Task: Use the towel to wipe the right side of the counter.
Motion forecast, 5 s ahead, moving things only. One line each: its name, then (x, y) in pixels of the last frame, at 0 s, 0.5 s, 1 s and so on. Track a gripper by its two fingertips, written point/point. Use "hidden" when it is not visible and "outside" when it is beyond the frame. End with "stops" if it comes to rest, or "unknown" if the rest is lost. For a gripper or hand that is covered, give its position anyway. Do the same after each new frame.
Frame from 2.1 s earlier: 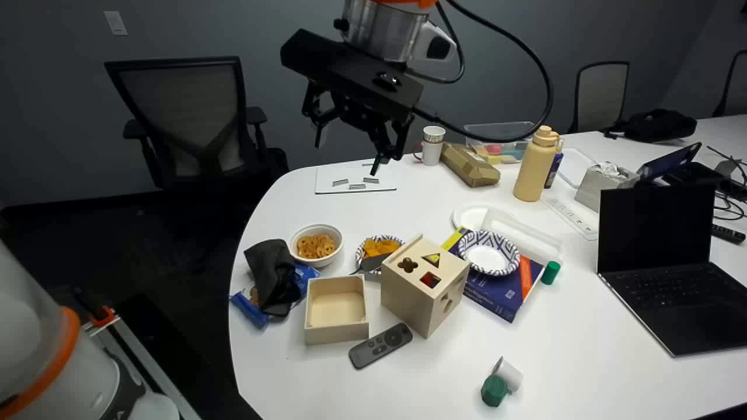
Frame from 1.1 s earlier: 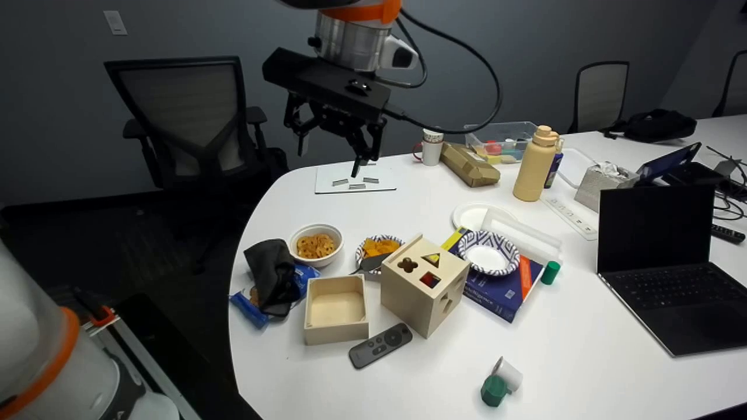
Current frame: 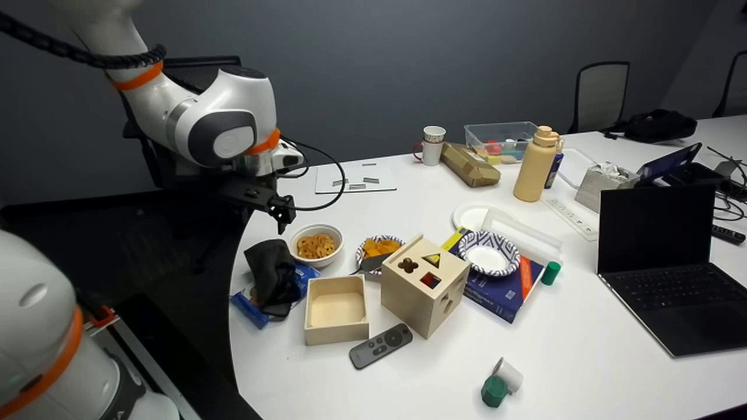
black towel: (272, 276) (272, 277) (273, 279) (275, 281) (271, 266) (294, 244) (332, 273) (358, 310) (376, 332) (388, 355) (390, 379)
gripper: (281, 231)/(246, 221) (281, 259)/(248, 250) (283, 266)/(259, 259) (275, 264)/(269, 262) (268, 249)/(265, 248) (288, 218)/(285, 216) (338, 252)/(335, 250) (376, 293)/(375, 290) (386, 296)/(385, 293) (403, 339)/(403, 336) (404, 358)/(404, 354)

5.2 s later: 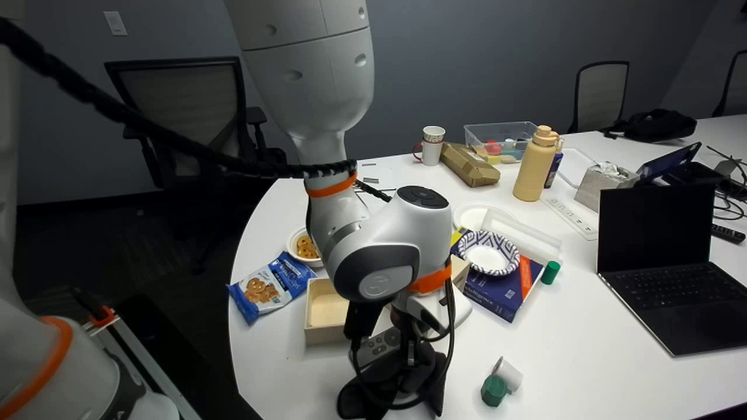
black towel: (391, 388) (405, 385) (418, 384) (414, 396) (395, 380) (394, 386) (395, 394) (393, 398) (381, 384) (404, 393) (403, 407)
gripper: (407, 365)/(407, 361) (420, 362)/(419, 358) (442, 378)/(442, 374) (436, 401)/(436, 396) (415, 376)/(415, 372) (424, 369)/(424, 365) (443, 414)/(443, 409) (414, 407)/(414, 402) (402, 376)/(402, 372) (427, 388)/(427, 384) outside

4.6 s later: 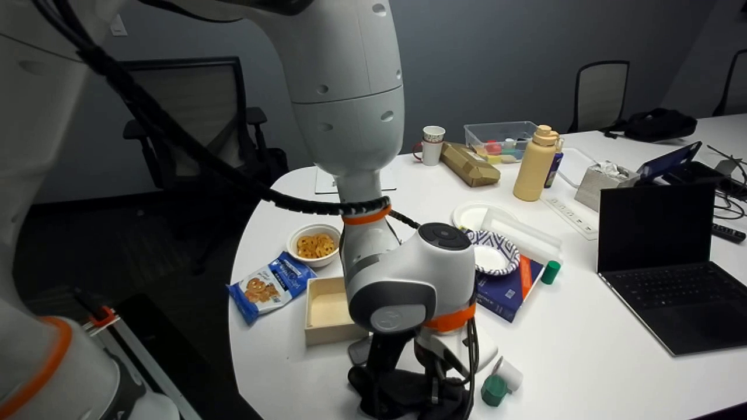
black towel: (409, 394) (400, 408) (373, 388) (392, 370) (411, 391) (388, 405) (386, 379) (388, 384) (393, 399) (389, 375) (361, 326)
gripper: (432, 399)/(432, 395) outside/(426, 417) (396, 389)/(396, 384) (412, 367)/(412, 363) (437, 398)/(436, 393) (410, 408)/(410, 403) (398, 369)/(398, 365) (431, 383)/(431, 379) (420, 403)/(420, 398) (403, 357)/(401, 353) (369, 303)/(366, 300)

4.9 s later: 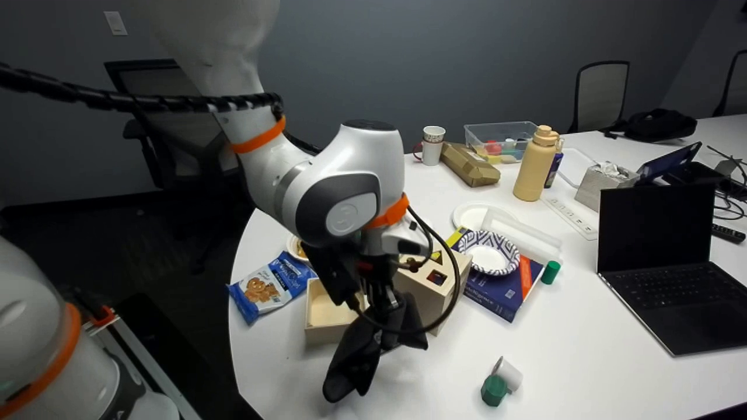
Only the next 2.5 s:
black towel: (371, 342) (332, 283) (298, 282) (265, 286) (268, 285) (273, 284)
gripper: (379, 321)/(377, 317) (333, 261)/(330, 259) (285, 254)/(281, 253) (265, 264)/(261, 263) (269, 261)/(265, 260) (286, 258)/(262, 253)

